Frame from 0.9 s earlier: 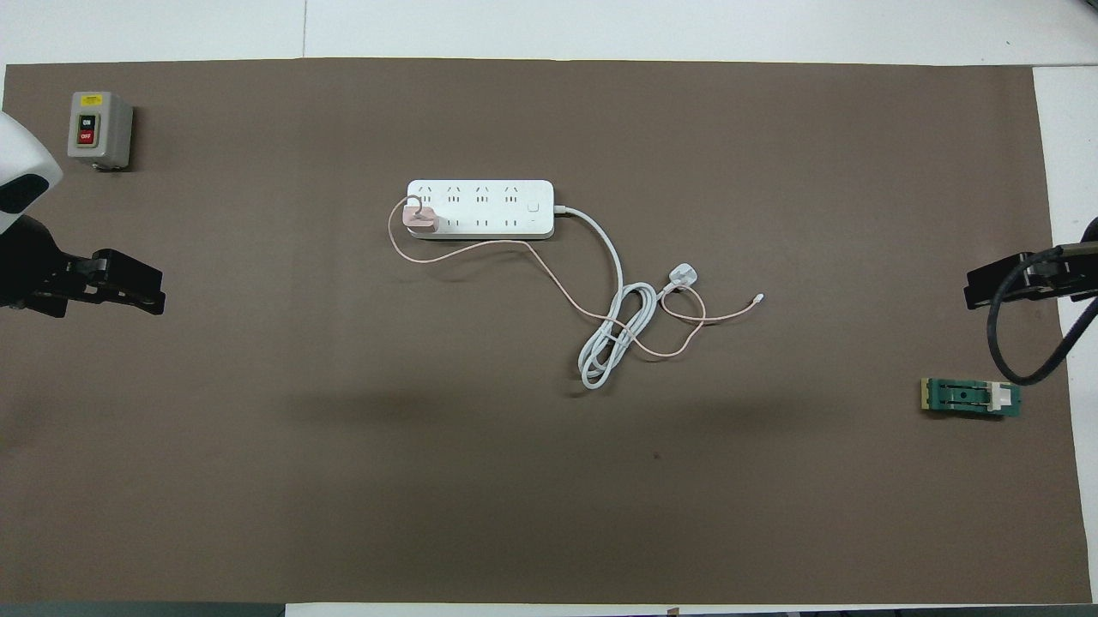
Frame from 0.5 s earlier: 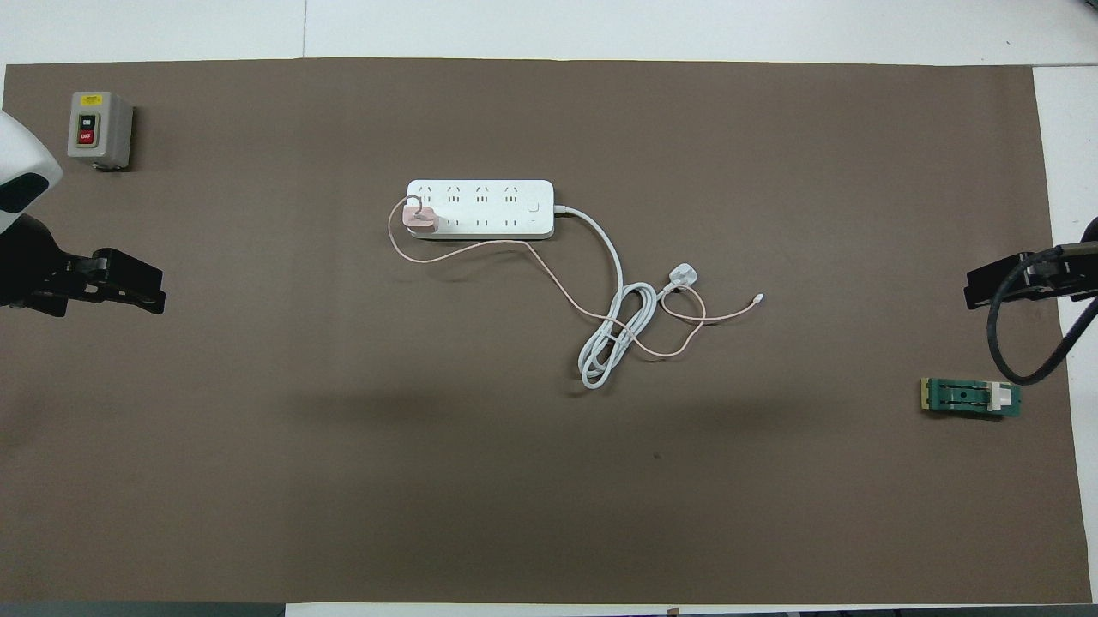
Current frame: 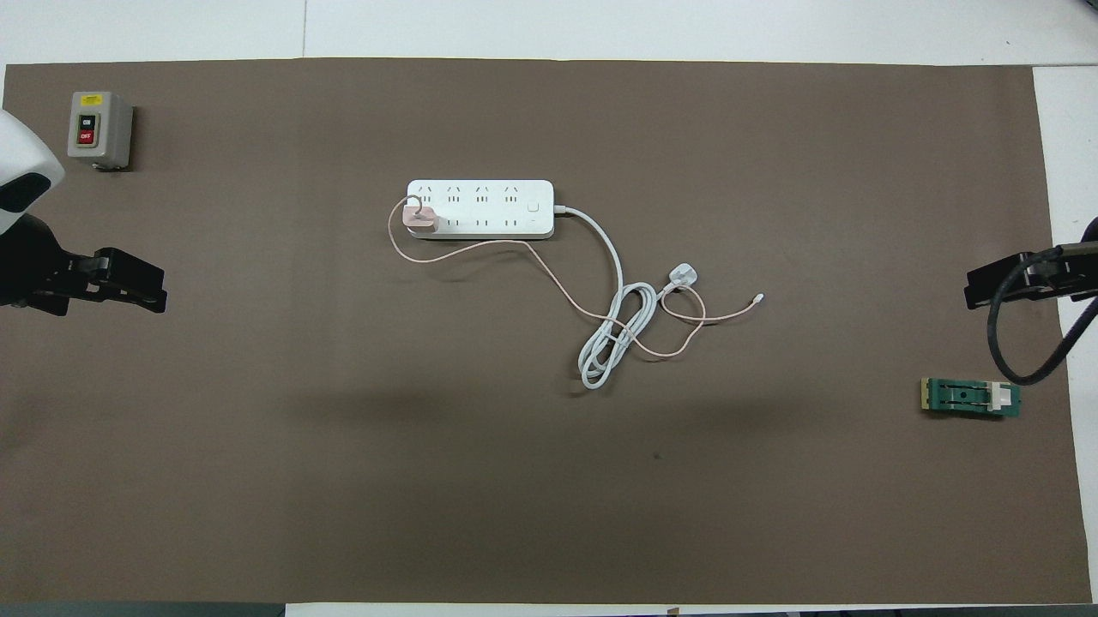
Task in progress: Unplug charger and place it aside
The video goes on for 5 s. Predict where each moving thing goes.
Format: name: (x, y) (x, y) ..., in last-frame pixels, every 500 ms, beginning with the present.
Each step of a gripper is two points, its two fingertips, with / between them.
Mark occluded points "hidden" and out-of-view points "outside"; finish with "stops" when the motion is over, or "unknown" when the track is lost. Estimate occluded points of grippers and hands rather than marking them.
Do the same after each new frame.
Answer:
pink charger with cable: (420, 218) (420, 218) (420, 218) (420, 218) (420, 218) (420, 218) (420, 218) (420, 218) (420, 216) (421, 213) (402, 192)
robot's left gripper: (153, 289)/(61, 297) (183, 264)/(99, 307) (274, 226)/(233, 297) (374, 191)/(369, 259) (413, 183)/(414, 243) (409, 165)/(412, 226) (412, 173)/(416, 230) (415, 192)/(417, 227) (418, 208)/(418, 228) stops
robot's right gripper: (1071, 289)/(975, 297) (1071, 288)/(975, 296) (967, 296)/(883, 285) (783, 298)/(724, 253) (637, 295)/(605, 234) (560, 275)/(546, 215) (544, 258)/(534, 200) (542, 239)/(533, 182) stops

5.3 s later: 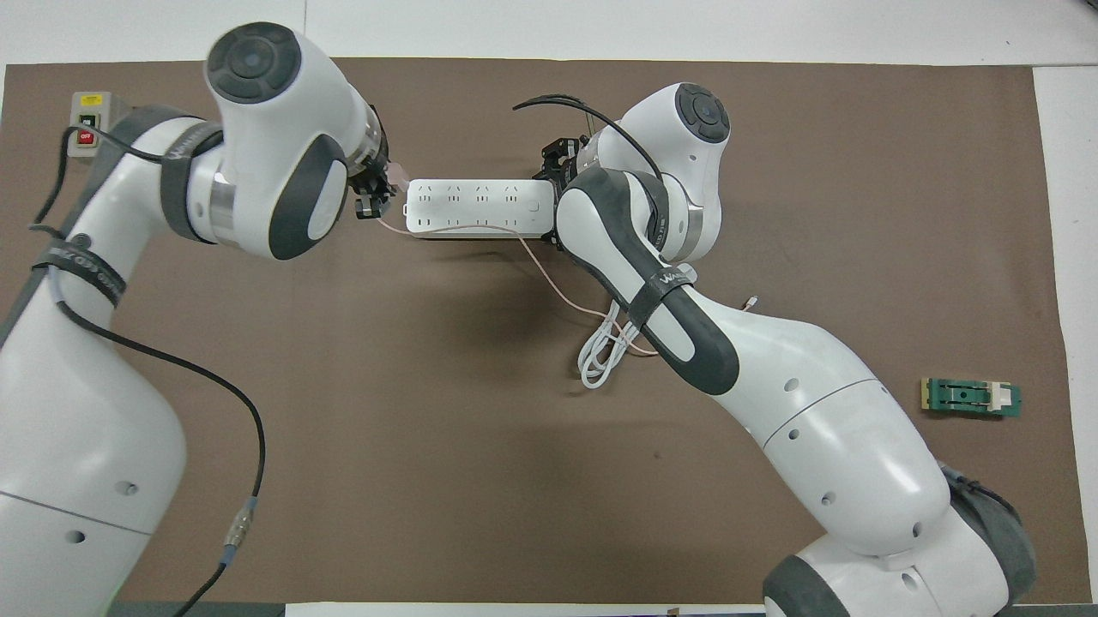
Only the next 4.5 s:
pink charger with cable: (389, 178) (298, 182) (97, 214) (81, 242) (146, 269) stops
robot's left gripper: (389, 173)/(391, 194) (265, 172)/(263, 196) (74, 205)/(62, 230) (102, 228)/(85, 257) (106, 224)/(58, 287) (103, 266)/(20, 302) (138, 304)/(45, 313) (145, 293)/(54, 297) stops
robot's right gripper: (545, 234)/(536, 182) (545, 234)/(536, 182) (545, 223)/(534, 164) (592, 203)/(577, 136) (740, 198)/(697, 131) (906, 199)/(827, 166) (1066, 192)/(967, 198) (1080, 296)/(983, 304) stops

